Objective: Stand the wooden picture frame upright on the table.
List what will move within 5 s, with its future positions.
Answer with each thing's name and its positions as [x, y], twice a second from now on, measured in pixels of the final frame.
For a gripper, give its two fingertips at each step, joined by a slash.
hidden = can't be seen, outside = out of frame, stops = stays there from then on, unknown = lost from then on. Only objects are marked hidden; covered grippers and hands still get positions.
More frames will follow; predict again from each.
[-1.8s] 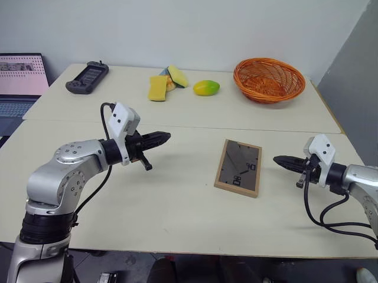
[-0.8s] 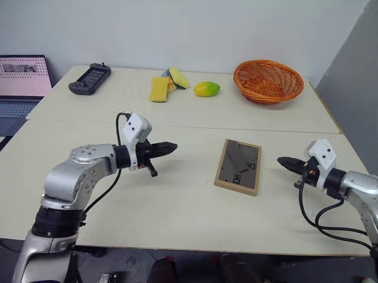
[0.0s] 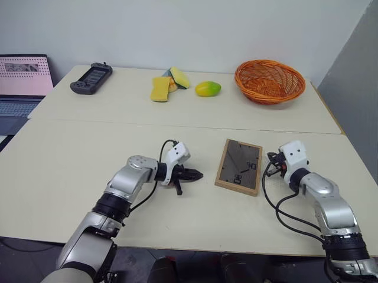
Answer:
wooden picture frame: [239, 167] [234, 166] [232, 166] [232, 167] [227, 167] [223, 166] [223, 166] [223, 166] [223, 166] [223, 166] [217, 166]
left gripper: [203, 176]/[203, 175] [207, 173]/[206, 172] [204, 169]/[203, 168] [196, 165]/[195, 164] [191, 164]/[190, 163] [192, 169]/[191, 168] [196, 178]/[195, 178] [201, 185]/[199, 185] [206, 176]/[195, 183] stops
right gripper: [269, 153]/[268, 154] [257, 155]/[256, 156] [250, 155]/[249, 157] [252, 162]/[251, 164] [247, 166]/[247, 168] [245, 165]/[244, 167] [247, 165]/[247, 167] [249, 166]/[249, 167] [249, 166]/[249, 167] [243, 167]/[243, 169] [237, 168]/[236, 170]

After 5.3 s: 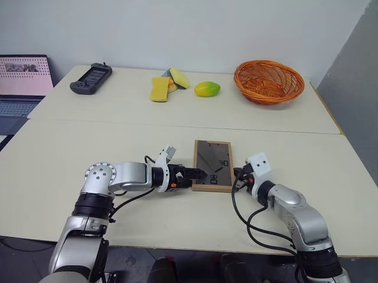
wooden picture frame: [213, 166] [209, 165] [208, 165] [211, 162] [206, 134] [223, 86] [216, 121] [217, 120] [220, 117] [219, 111] [217, 104]
left gripper: [207, 175]/[197, 183] [207, 175]/[197, 183] [207, 175]/[197, 182] [206, 173]/[200, 175] [200, 146]/[194, 147] [200, 119]/[193, 110] [193, 142]/[188, 131] [194, 142]/[189, 130] [197, 140]/[192, 128] [196, 135]/[191, 124] [195, 128]/[189, 118]
right gripper: [233, 169]/[233, 170] [230, 172]/[229, 173] [229, 171]/[229, 173] [232, 171]/[231, 173] [239, 169]/[238, 170] [250, 158]/[249, 160] [255, 119]/[253, 122] [243, 117]/[237, 125] [231, 118]/[222, 125] [230, 117]/[220, 123] [235, 121]/[226, 130]

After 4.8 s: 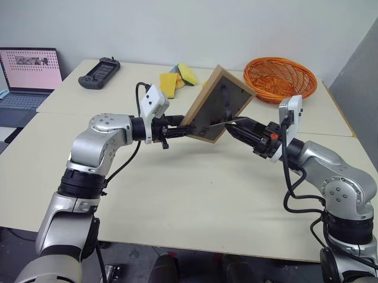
wooden picture frame: [217, 105] [216, 102] [212, 118] [211, 135] [212, 137] [211, 145] [213, 150] stops
left gripper: [196, 129]/[190, 119] [195, 127]/[189, 117] [193, 141]/[187, 137] [195, 154]/[188, 152] [197, 154]/[190, 154] [195, 161]/[187, 160] [197, 166]/[189, 164] [197, 167]/[190, 166] [198, 167]/[190, 166] [198, 166]/[188, 164] [200, 163]/[185, 163]
right gripper: [232, 119]/[225, 125] [240, 124]/[228, 136] [258, 125]/[248, 141] [250, 122]/[241, 137] [241, 125]/[234, 140] [237, 128]/[232, 143] [232, 134]/[232, 151] [231, 135]/[232, 150] [230, 139]/[232, 151] [228, 139]/[232, 150] [226, 138]/[232, 149]

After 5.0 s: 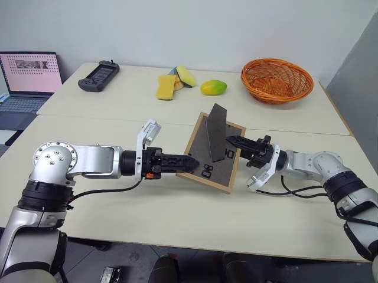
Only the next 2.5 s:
wooden picture frame: [211, 152] [206, 147] [195, 117] [188, 120] [187, 142] [187, 147]
left gripper: [200, 163]/[185, 163] [179, 157]/[168, 148] [171, 178]/[158, 159] [161, 196]/[144, 173] [150, 195]/[132, 172] [148, 191]/[129, 168]
right gripper: [226, 138]/[232, 149] [222, 132]/[227, 147] [212, 122]/[206, 133] [202, 137]/[190, 144] [199, 157]/[188, 164] [198, 162]/[187, 168]

